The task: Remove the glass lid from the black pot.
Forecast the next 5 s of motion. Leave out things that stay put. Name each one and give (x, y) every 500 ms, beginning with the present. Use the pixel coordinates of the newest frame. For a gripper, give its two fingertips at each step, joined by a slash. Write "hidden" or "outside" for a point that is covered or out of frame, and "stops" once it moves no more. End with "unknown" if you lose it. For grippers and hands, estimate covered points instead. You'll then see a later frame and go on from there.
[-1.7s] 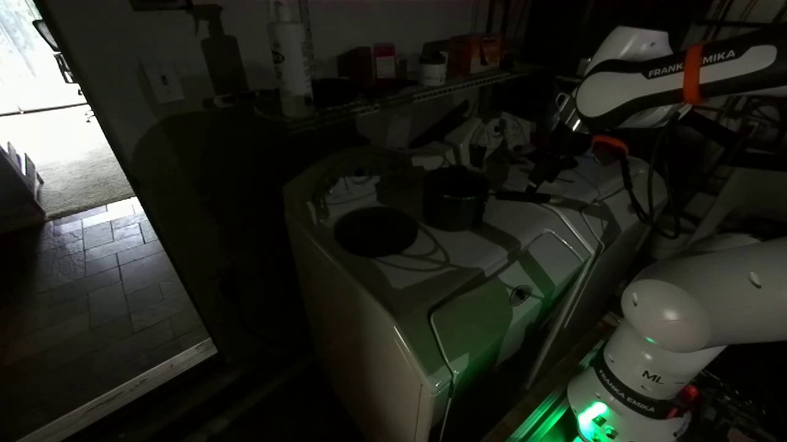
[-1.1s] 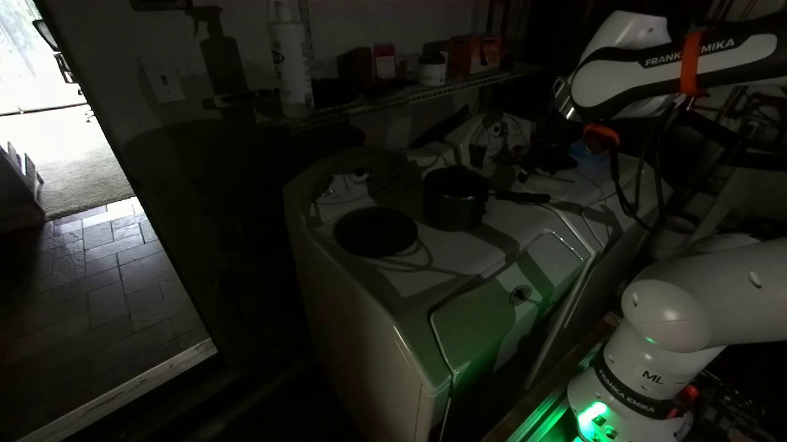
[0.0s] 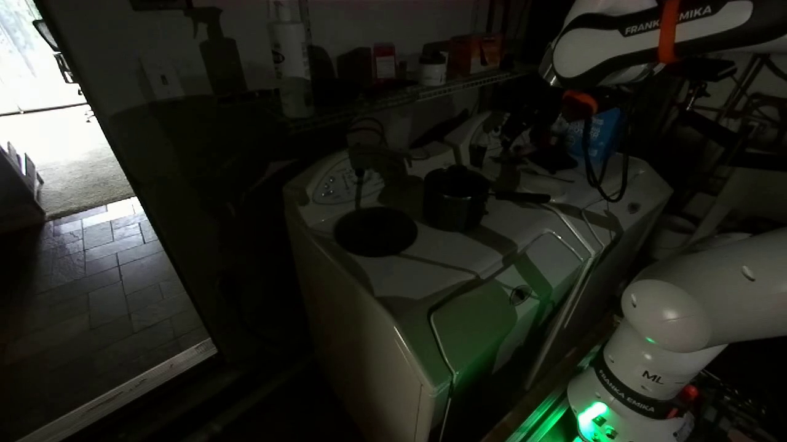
gripper: (532, 137)/(507, 147) (526, 133)/(500, 142) (518, 127)/(491, 136) (504, 128)/(478, 136) (497, 129)/(471, 137) (505, 130)/(479, 138) (496, 139)/(472, 148) (471, 161)/(449, 171) (464, 166)/(442, 176) (465, 161)/(444, 171) (468, 159)/(446, 168)

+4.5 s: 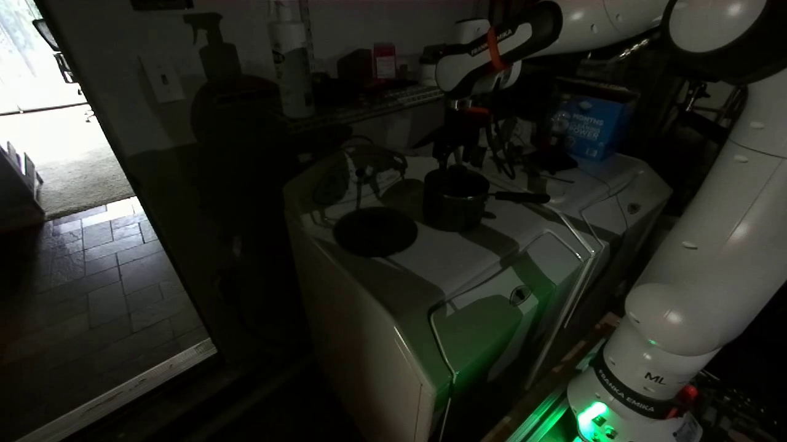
glass lid: (456, 183) (456, 183) (456, 183) (456, 183) (456, 183) (456, 183) (456, 183) (456, 181) (456, 178) (456, 176) (473, 170)

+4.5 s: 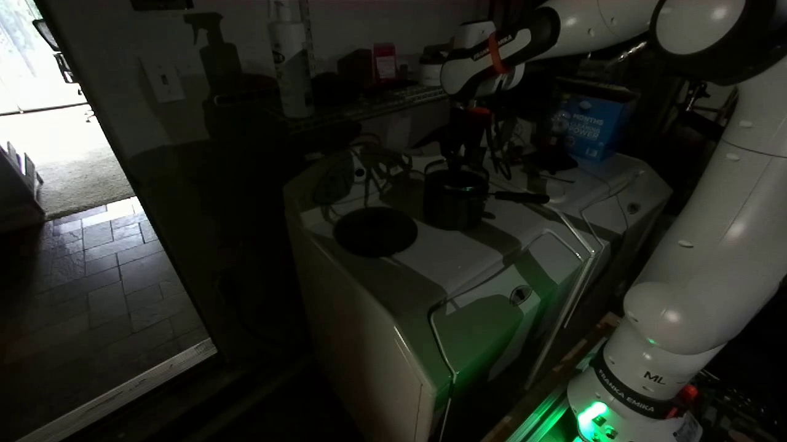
glass lid: (456, 176) (474, 170) (492, 164) (510, 159) (514, 172) (513, 185) (513, 195) (512, 203) (512, 209) stops
gripper: (467, 162)/(453, 168) (468, 155)/(453, 160) (498, 149)/(482, 154) (522, 146)/(504, 150) (531, 157)/(513, 161) (529, 169)/(512, 173) (529, 180)/(512, 184) (527, 191)/(510, 193) (527, 199)/(510, 201) (527, 202)/(510, 205) (531, 188)/(504, 191)

